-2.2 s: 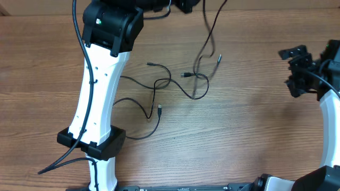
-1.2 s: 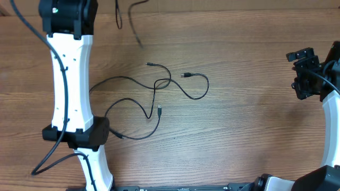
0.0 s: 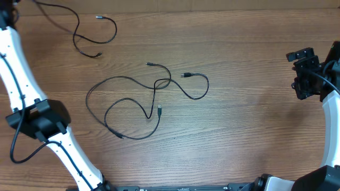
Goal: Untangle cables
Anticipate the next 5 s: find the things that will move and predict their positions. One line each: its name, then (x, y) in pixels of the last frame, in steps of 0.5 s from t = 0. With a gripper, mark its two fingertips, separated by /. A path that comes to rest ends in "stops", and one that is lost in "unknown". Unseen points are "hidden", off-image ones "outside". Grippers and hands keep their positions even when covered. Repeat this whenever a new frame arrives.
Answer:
black cable with silver plugs: (79, 30) (70, 30) (62, 30) stops
black USB cable: (153, 105) (153, 105) (153, 105) (153, 105) (153, 105) (153, 105) (153, 105) (153, 105) (153, 105) (156, 101) (170, 66)
black USB cable: (123, 91) (123, 91) (123, 91) (123, 91) (123, 91) (123, 91) (123, 91) (123, 91) (123, 91) (125, 89) (149, 97)
robot's left gripper: outside (6, 26)/(24, 11) (54, 42)/(73, 28) (82, 36)/(94, 25) (106, 45)/(128, 36) (133, 47)/(161, 46) (144, 88)/(169, 91) (153, 101)/(163, 103) (155, 99)/(158, 99) (165, 86)/(165, 86) (175, 31)/(175, 31)

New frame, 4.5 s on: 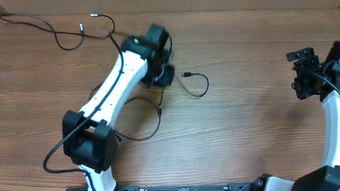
black USB cable: (156, 101) (170, 66) (174, 37) (135, 34) (92, 47) (71, 58) (54, 67) (47, 74) (42, 80) (43, 80) (45, 76)
black USB cable: (125, 89) (149, 97) (168, 102) stops
robot's left gripper: (165, 86)/(165, 86) (175, 31)/(175, 31) (170, 3)/(170, 3) outside (69, 10)/(69, 10) (39, 28)/(39, 28) (16, 50)/(16, 50) (4, 76)/(17, 63) (13, 84)/(29, 69) (21, 86)/(32, 75) (30, 71)/(30, 71)

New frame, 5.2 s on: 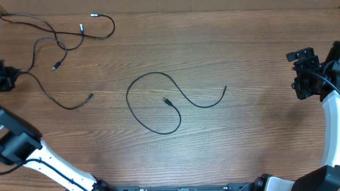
black USB cable: (45, 74) (42, 73) (41, 72) (38, 72) (37, 73) (37, 72) (38, 67) (35, 61) stops
robot's left gripper: (19, 71)/(19, 70) (18, 85)/(16, 61) (18, 111)/(30, 88) (44, 114)/(60, 93) (62, 111)/(74, 92) (72, 102)/(76, 95) (74, 80)/(74, 80) (63, 89)/(66, 68) (49, 79)/(56, 64) (47, 52)/(63, 42) (51, 60)/(70, 53)

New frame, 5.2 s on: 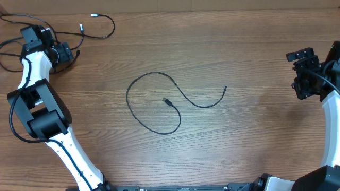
black USB cable: (34, 58) (32, 60) (28, 69) (31, 72) (32, 74) stops
black USB cable: (168, 102) (168, 102) (168, 102) (168, 102) (168, 102) (168, 102) (168, 102) (168, 102) (168, 102) (153, 87) (132, 81)
robot's left gripper: (51, 58)/(70, 52) (56, 62)/(60, 61) (58, 68)/(58, 68) (48, 70)/(62, 63) (68, 59)/(81, 47) (115, 78)/(132, 67) (113, 92)/(134, 89) (120, 97)/(135, 95) (128, 100)/(128, 100) (120, 71)/(120, 71) (103, 61)/(103, 61)

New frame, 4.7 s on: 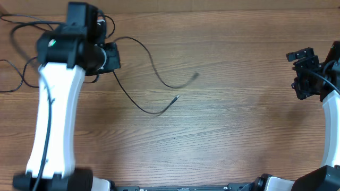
black USB cable: (144, 77) (123, 83) (102, 89) (81, 97) (64, 106) (50, 111) (43, 114) (40, 120) stops
robot's left gripper: (112, 64)/(112, 64) (100, 64)/(100, 63) (81, 74)/(81, 73) (41, 94)/(41, 93) (16, 105)/(17, 105) outside outside outside (16, 100)/(18, 95) (46, 118)/(51, 106) (49, 124)/(55, 110)

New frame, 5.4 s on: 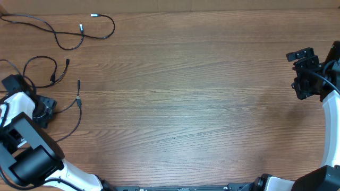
robot's left gripper: (46, 123)/(52, 110) (52, 119)/(55, 113) (52, 127)/(52, 127) (44, 145)/(52, 131) (52, 117)/(65, 94) (112, 83)/(138, 74) (95, 108)/(128, 103) (87, 116)/(120, 110) (89, 114)/(122, 108) (94, 112)/(126, 106) (103, 101)/(133, 96)
robot's right gripper: (288, 56)/(295, 82) (288, 56)/(295, 82) (288, 56)/(295, 82) (288, 56)/(295, 82) (288, 56)/(295, 82) (288, 56)/(295, 82) (288, 56)/(295, 82) (288, 56)/(295, 82) (288, 56)/(295, 82) (268, 55)/(276, 78) (274, 85)/(294, 100)

